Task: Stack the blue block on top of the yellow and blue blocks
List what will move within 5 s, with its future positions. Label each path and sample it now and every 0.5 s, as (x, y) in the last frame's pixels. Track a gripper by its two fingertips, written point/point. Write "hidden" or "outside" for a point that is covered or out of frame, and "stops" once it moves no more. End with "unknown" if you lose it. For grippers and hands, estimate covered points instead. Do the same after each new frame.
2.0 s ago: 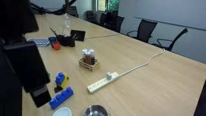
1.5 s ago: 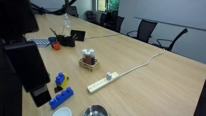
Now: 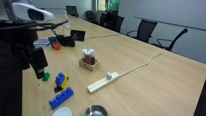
long blue four-stud block: (61, 98) (61, 98) (61, 98) (61, 98) (61, 98) (61, 98) (61, 98) (61, 96) (61, 95) (61, 90) (60, 82)
gripper: (42, 76)/(28, 69) (42, 82)/(26, 74) (44, 87)/(26, 80) (47, 86)/(30, 80) (57, 93)/(43, 89) (65, 94)/(51, 90) (68, 97)/(56, 92) (67, 99)/(59, 95) (65, 97)/(62, 95) (65, 87)/(61, 85) (67, 74)/(63, 73)

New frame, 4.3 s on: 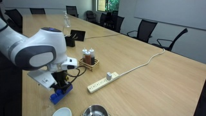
long blue four-stud block: (61, 94) (61, 86) (60, 77) (60, 70) (60, 70) stops
gripper: (65, 93)/(61, 90) (66, 80)/(62, 78) (66, 68)/(61, 67) (63, 67)/(58, 67) (64, 68)/(59, 68) stops

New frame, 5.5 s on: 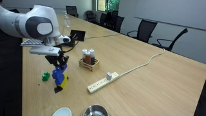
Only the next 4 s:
gripper: (63, 69)/(58, 68) (64, 70)/(59, 69) (64, 70)/(59, 70) (65, 71)/(60, 70) (65, 71)/(60, 70) (65, 71)/(60, 70) (66, 77)/(56, 75) (69, 68)/(56, 66) (67, 65)/(55, 64)

